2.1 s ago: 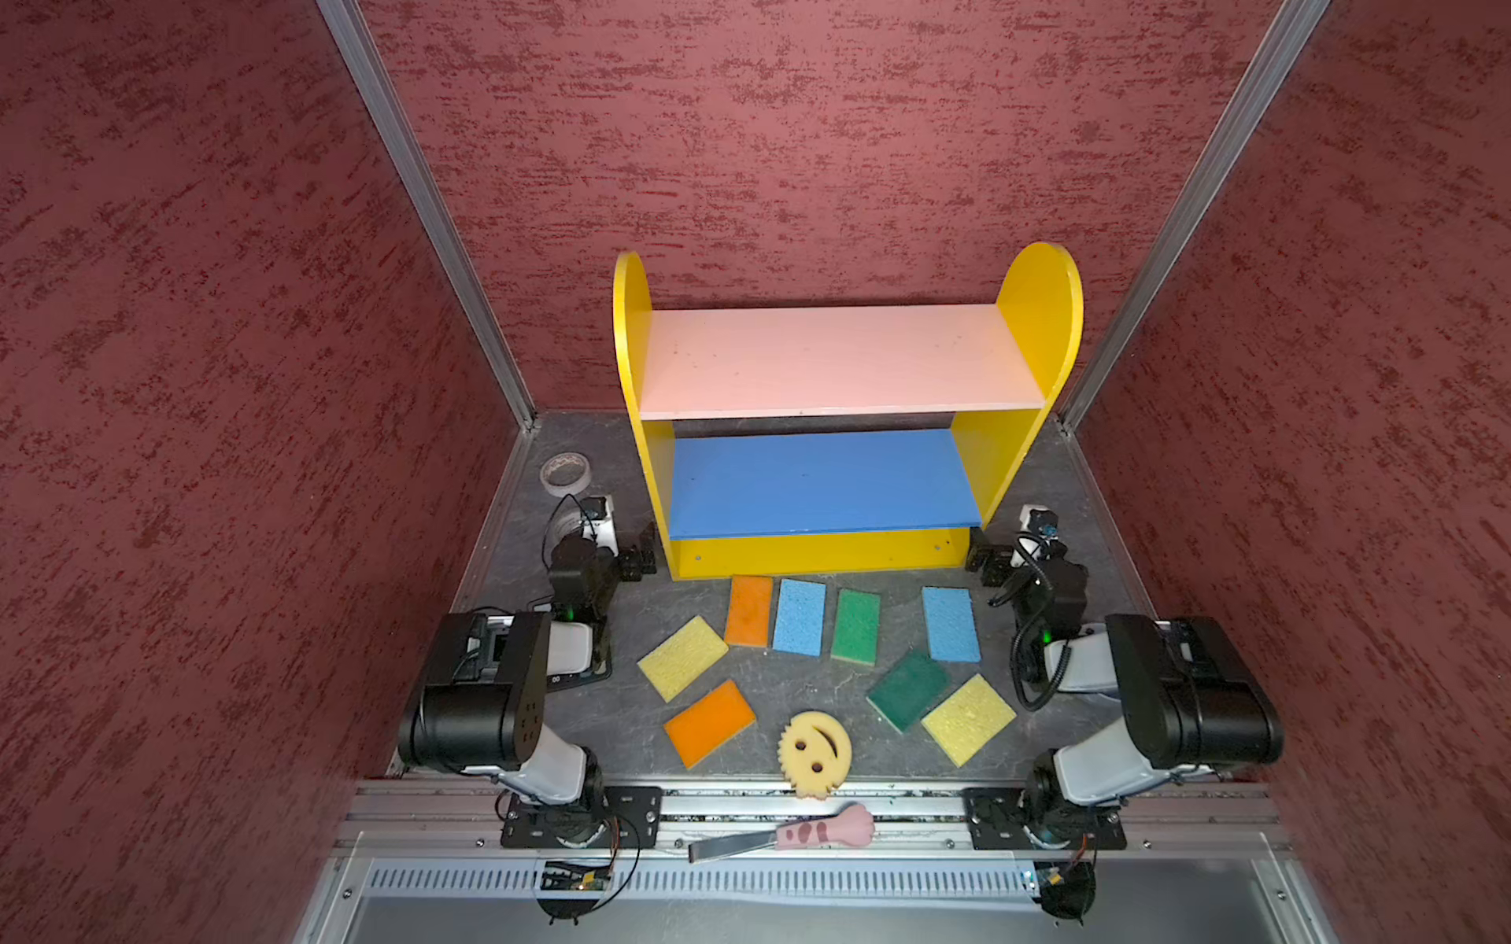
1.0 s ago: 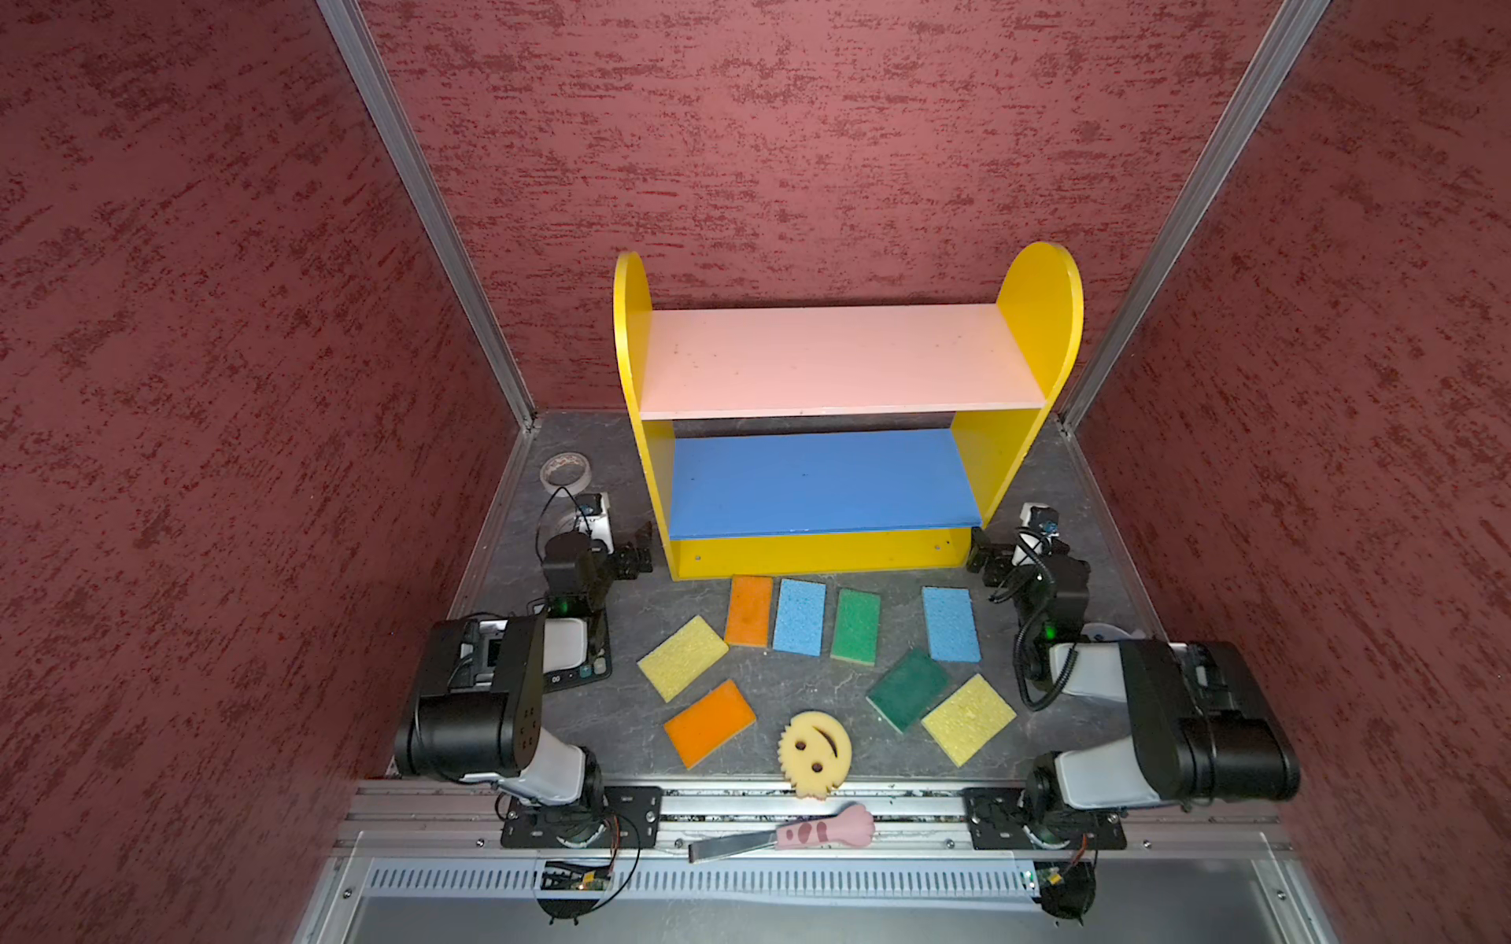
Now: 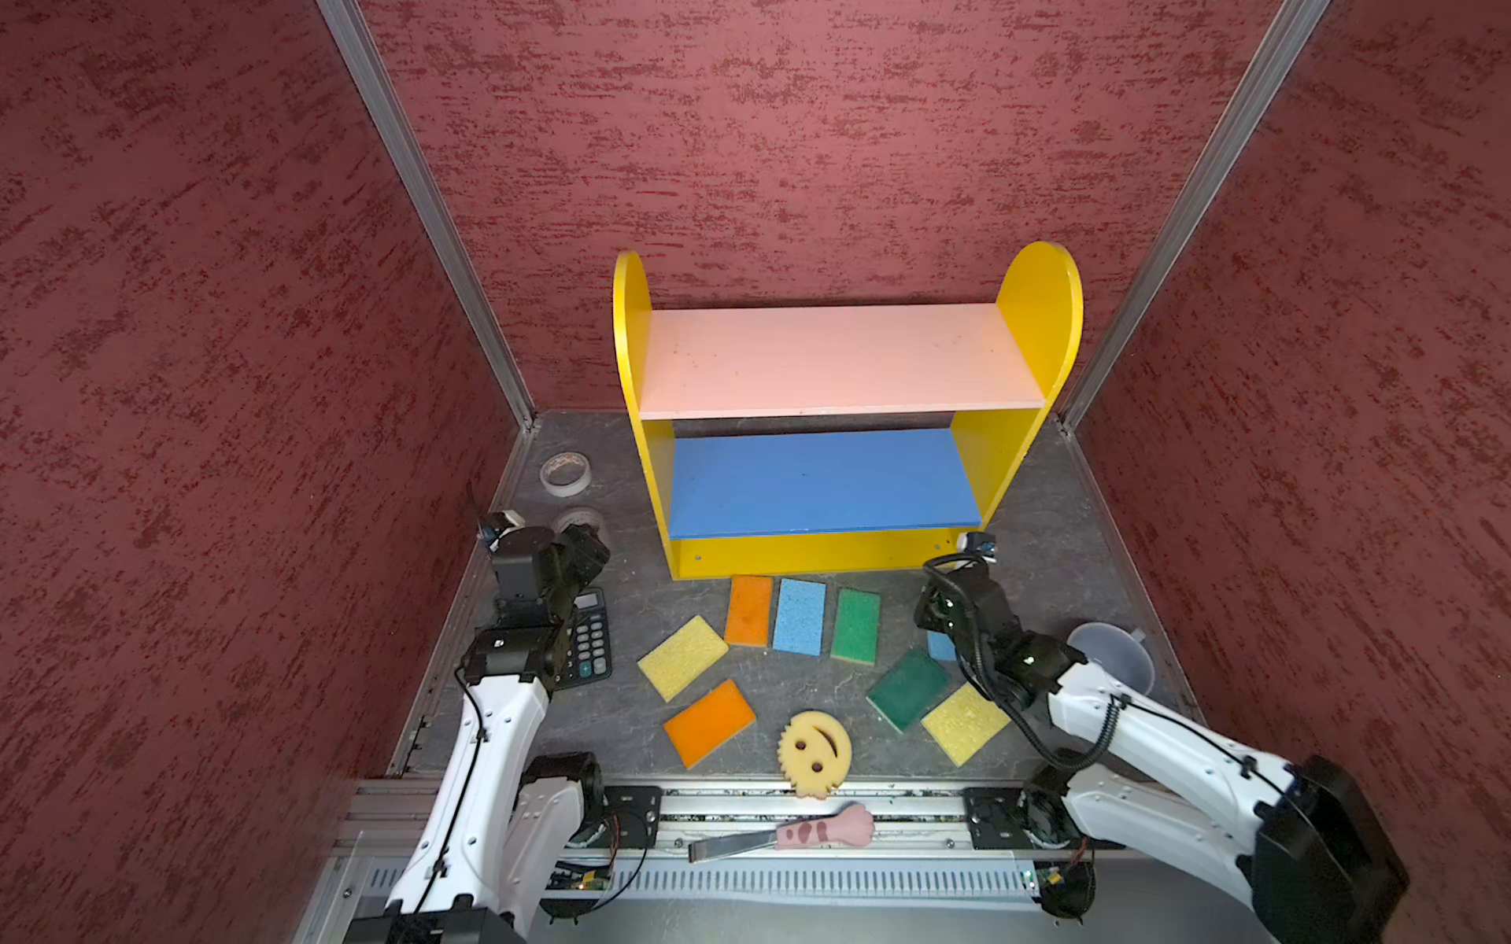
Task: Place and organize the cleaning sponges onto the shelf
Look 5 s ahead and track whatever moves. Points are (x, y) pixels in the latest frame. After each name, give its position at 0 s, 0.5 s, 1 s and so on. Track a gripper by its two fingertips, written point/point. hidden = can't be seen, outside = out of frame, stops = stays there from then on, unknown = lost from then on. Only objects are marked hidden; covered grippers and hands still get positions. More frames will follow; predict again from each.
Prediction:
yellow shelf with pink and blue boards: (843, 425) (843, 425) (843, 425) (840, 412) (837, 400) stops
robot's left gripper: (559, 561)/(589, 529) (645, 563)/(646, 562) (670, 563)/(671, 563) (685, 539)/(686, 538) (689, 530)/(690, 529) (688, 545)/(695, 541) (684, 570)/(714, 556) (708, 588)/(734, 576) (725, 600)/(744, 593) (742, 592)/(744, 592) (732, 584)/(733, 584)
robot's right gripper: (931, 582)/(932, 582) (957, 575)/(957, 575) (953, 548)/(953, 548) (944, 531)/(944, 531) (939, 526)/(939, 526) (887, 566)/(910, 573) (857, 620)/(884, 625) (848, 602)/(879, 608) (795, 585)/(825, 584) (768, 602)/(795, 600) (750, 597)/(774, 595)

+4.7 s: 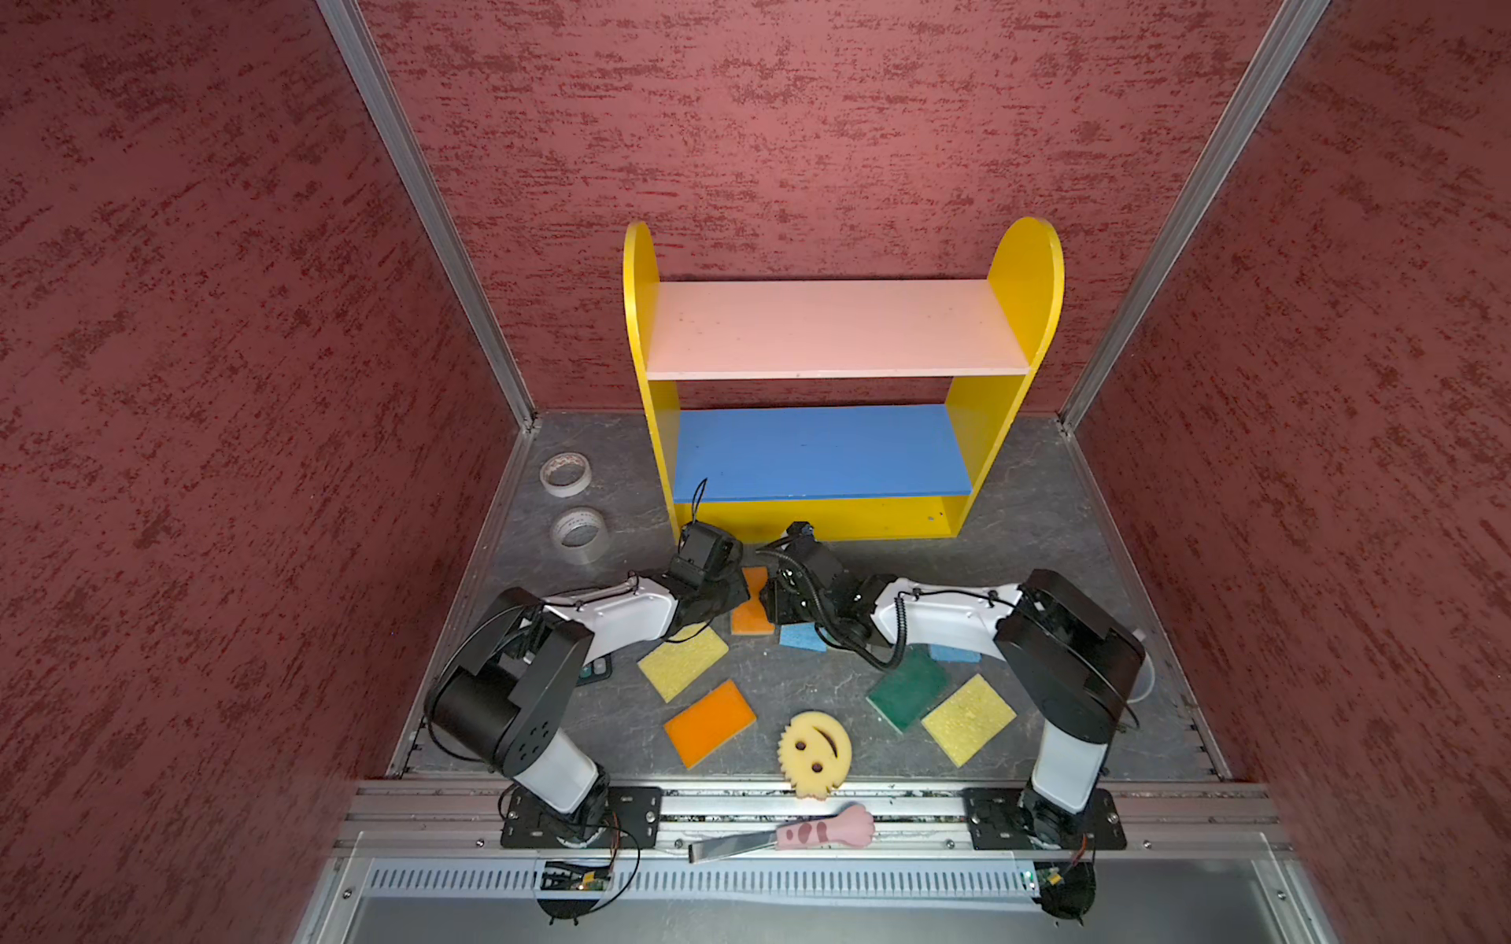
orange sponge: (751, 602) (739, 597) (733, 595) (727, 592) (742, 570) (749, 554) (745, 550) (744, 551) (742, 552) (743, 539) (746, 523)
robot's left gripper: (736, 589)/(737, 589) (723, 585)/(724, 585) (717, 586)/(718, 585) (711, 582)/(712, 582) (699, 585)/(719, 572) (641, 598)/(673, 575) (641, 611)/(675, 588) (651, 608)/(684, 585) stops
robot's right gripper: (760, 598)/(785, 597) (739, 596)/(756, 596) (735, 597)/(747, 599) (734, 595)/(735, 595) (743, 589)/(743, 589) (759, 550)/(759, 550) (751, 548)/(762, 548) (765, 569)/(771, 569) (744, 589)/(744, 589) (738, 574)/(738, 574) (752, 551)/(752, 551)

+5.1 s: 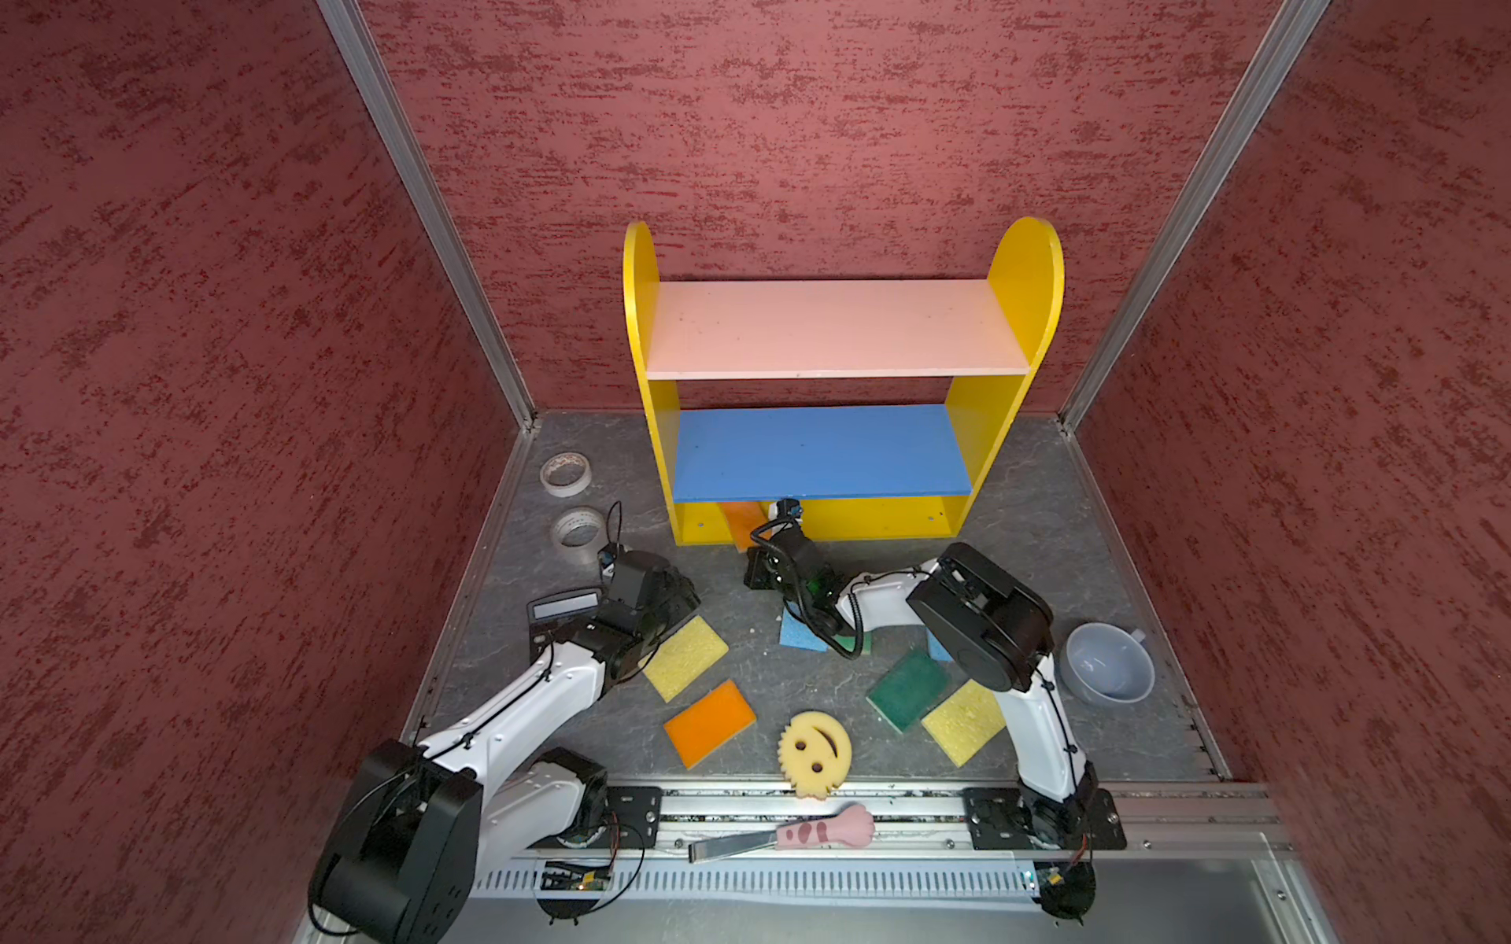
robot's left gripper: (658, 608)/(690, 584) (658, 608)/(690, 583) (660, 610)/(691, 585) (662, 610)/(693, 585) (662, 610)/(693, 586) (680, 600)/(690, 592) (685, 585)/(693, 578) (672, 590)/(678, 585) (668, 595)/(674, 590) (667, 599)/(676, 591) (654, 599)/(680, 579)
robot's right gripper: (749, 552)/(749, 552) (742, 548)/(742, 548) (737, 544)/(737, 544) (739, 541)/(739, 541) (734, 535)/(734, 535) (751, 551)/(751, 551) (754, 538)/(754, 538) (741, 543)/(741, 543) (731, 529)/(731, 529) (730, 528)/(730, 528) (731, 557)/(731, 557)

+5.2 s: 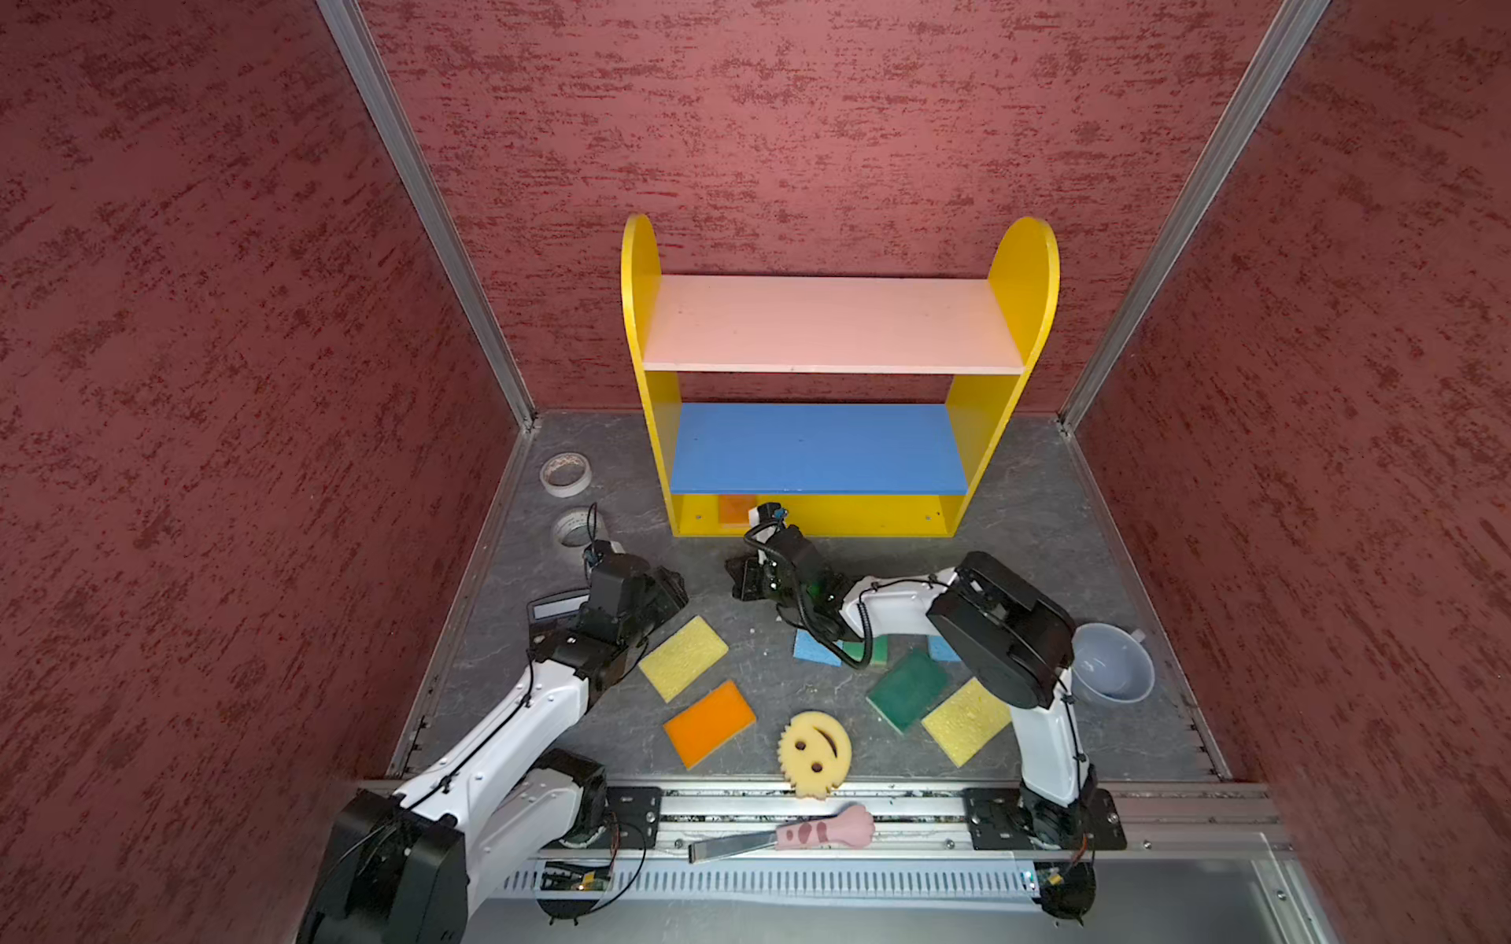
robot's left gripper: (652, 600)/(680, 578) (675, 598)/(701, 580) (694, 584)/(720, 568) (636, 578)/(660, 558) (634, 591)/(651, 575) (638, 601)/(655, 585) (639, 604)/(656, 588) (638, 603)/(655, 587) (634, 601)/(653, 583) (625, 586)/(649, 566) (625, 571)/(649, 550)
robot's right gripper: (726, 565)/(727, 565) (757, 597)/(768, 595) (787, 615)/(806, 613) (735, 622)/(751, 617) (732, 571)/(732, 571) (734, 551)/(734, 551) (729, 526)/(729, 526) (726, 521)/(726, 521) (726, 556)/(726, 556) (711, 621)/(733, 613) (727, 702)/(749, 687)

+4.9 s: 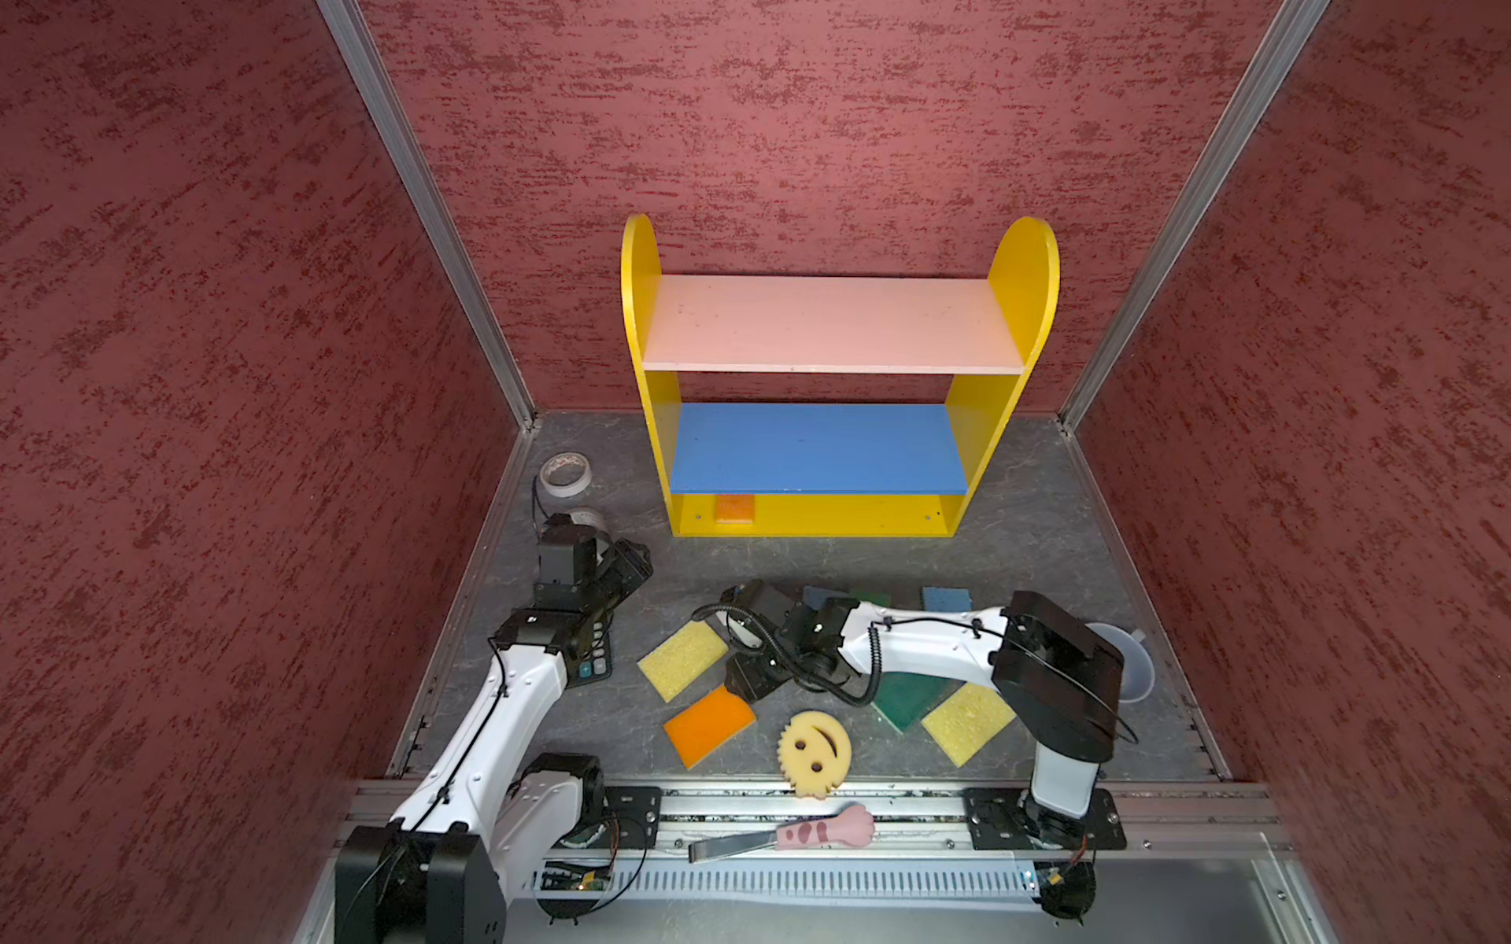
orange sponge: (711, 722) (709, 720) (737, 649) (724, 611) (746, 595) (755, 581) (747, 557) (727, 529) (730, 520) (766, 540) (796, 552)
robot's left gripper: (622, 572)/(647, 550) (632, 575)/(654, 556) (654, 572)/(687, 549) (716, 568)/(739, 555) (732, 566)/(746, 552) (743, 565)/(746, 561) (737, 542)/(738, 541) (708, 516)/(709, 515) (699, 517)/(708, 509) (648, 529)/(681, 511) (647, 545)/(681, 522)
robot's right gripper: (727, 689)/(750, 673) (730, 696)/(730, 695) (757, 629)/(758, 628) (742, 581)/(742, 581) (768, 572)/(768, 572) (772, 557)/(772, 557) (766, 545)/(788, 538) (727, 559)/(739, 559) (722, 553)/(722, 553) (770, 568)/(771, 568) (798, 580)/(798, 579)

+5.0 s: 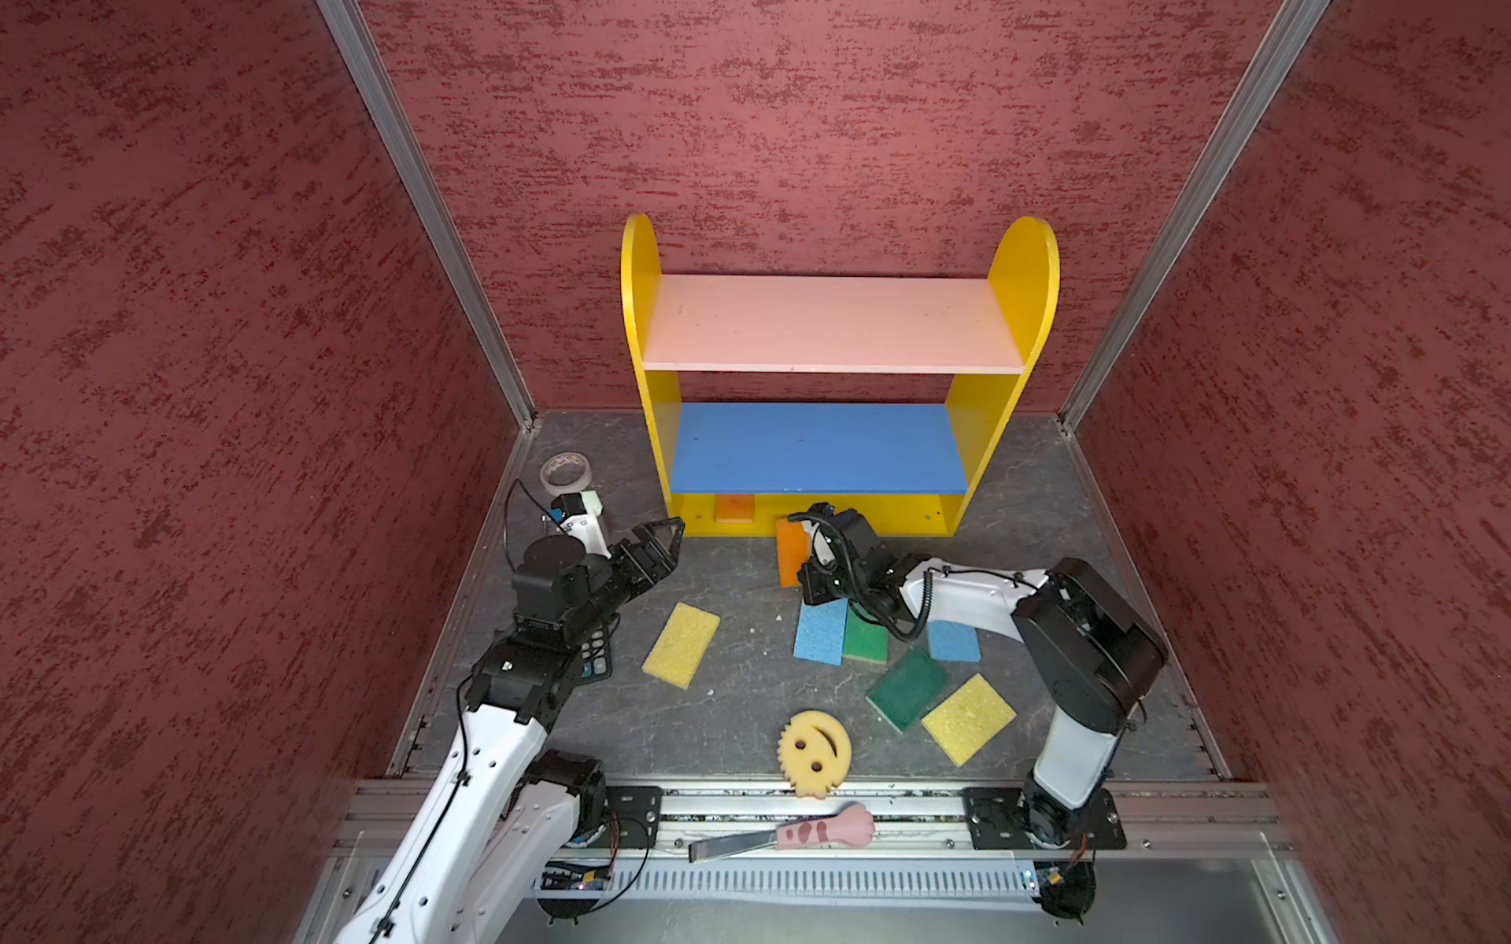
orange sponge: (798, 552) (803, 531) (810, 533) (809, 525) (808, 516) (807, 507) (808, 502) (809, 497) stops
light blue sponge: (819, 628) (819, 628) (819, 628) (815, 622) (811, 617) (807, 611) (803, 608) (799, 604) (795, 602) stops
green sponge: (866, 625) (866, 625) (866, 625) (862, 617) (857, 608) (852, 599) (850, 595) (847, 591) (845, 587) stops
robot's left gripper: (647, 545)/(681, 523) (647, 551)/(685, 524) (649, 552)/(687, 525) (653, 553)/(690, 527) (660, 554)/(691, 533) (660, 556)/(691, 535) (667, 559)/(699, 539) stops
robot's right gripper: (800, 577)/(800, 576) (806, 554)/(816, 552) (822, 556)/(847, 555) (822, 570)/(822, 570) (811, 566)/(811, 566) (808, 542)/(808, 542) (810, 533)/(810, 533) (810, 529)/(810, 529) (810, 524)/(810, 524) stops

